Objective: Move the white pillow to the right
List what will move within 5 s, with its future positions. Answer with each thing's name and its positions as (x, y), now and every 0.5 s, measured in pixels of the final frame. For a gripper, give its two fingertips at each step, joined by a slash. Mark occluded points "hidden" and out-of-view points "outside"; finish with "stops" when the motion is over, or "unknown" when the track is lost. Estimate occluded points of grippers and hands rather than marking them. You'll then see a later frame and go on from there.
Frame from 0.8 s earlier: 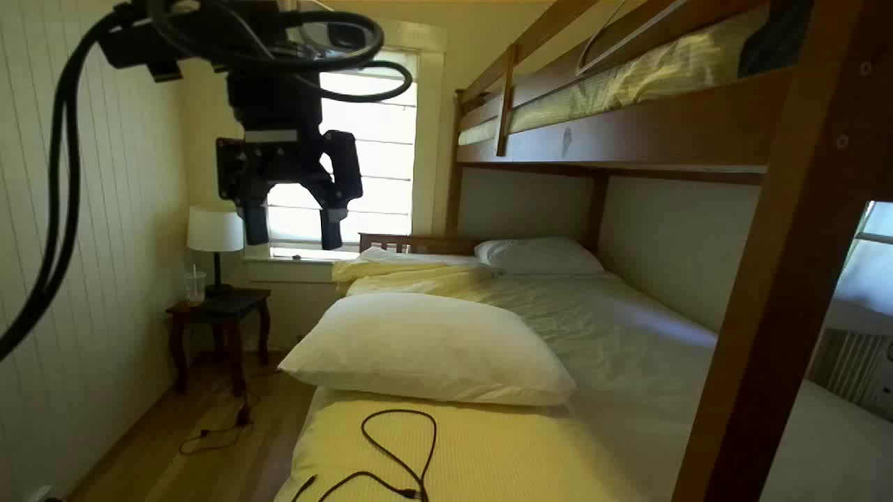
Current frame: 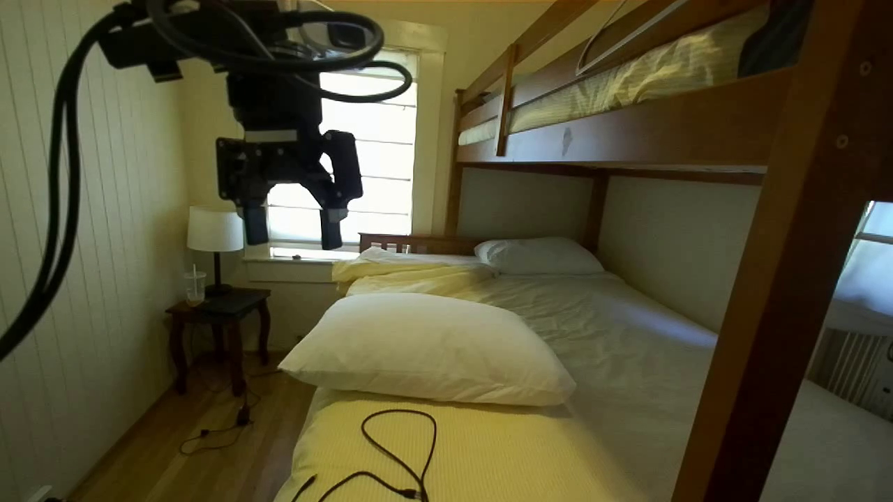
gripper: (336, 246)/(269, 243) (356, 275)/(308, 261) (384, 310)/(352, 291) (388, 307)/(359, 287) (408, 347)/(397, 323) (422, 345)/(417, 319) (428, 349)/(424, 322) (418, 359)/(418, 332) (413, 367)/(413, 355) (413, 367)/(413, 367) (429, 358)/(429, 349)

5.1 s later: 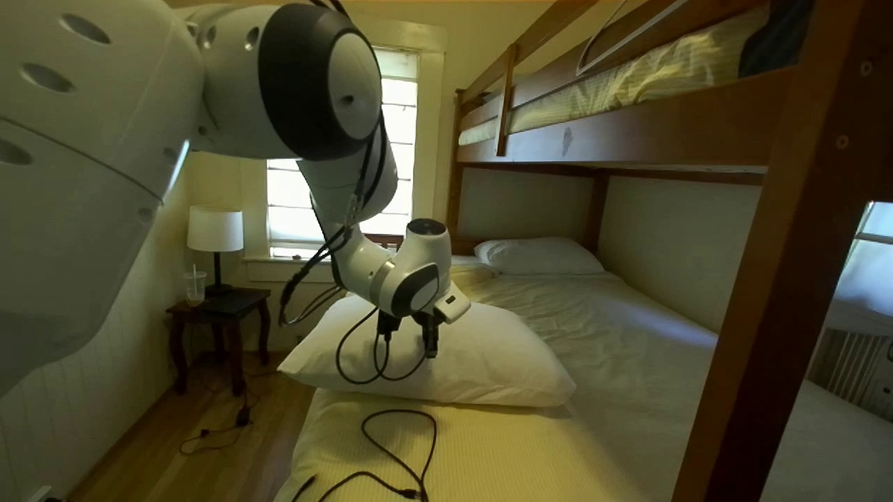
white pillow: (427, 353) (427, 353) (427, 353) (427, 353) (427, 354) (427, 355) (425, 358) (417, 377) (411, 403) (410, 417) (411, 438)
gripper: (431, 356)/(431, 345) (414, 351)/(416, 324) (414, 354)/(416, 323) (411, 355)/(410, 333) (411, 351)/(411, 346) (410, 352)/(410, 351) (415, 351)/(415, 350) (418, 369)/(419, 368) (437, 386)/(437, 385) (432, 396)/(433, 395) (409, 432)/(410, 431)

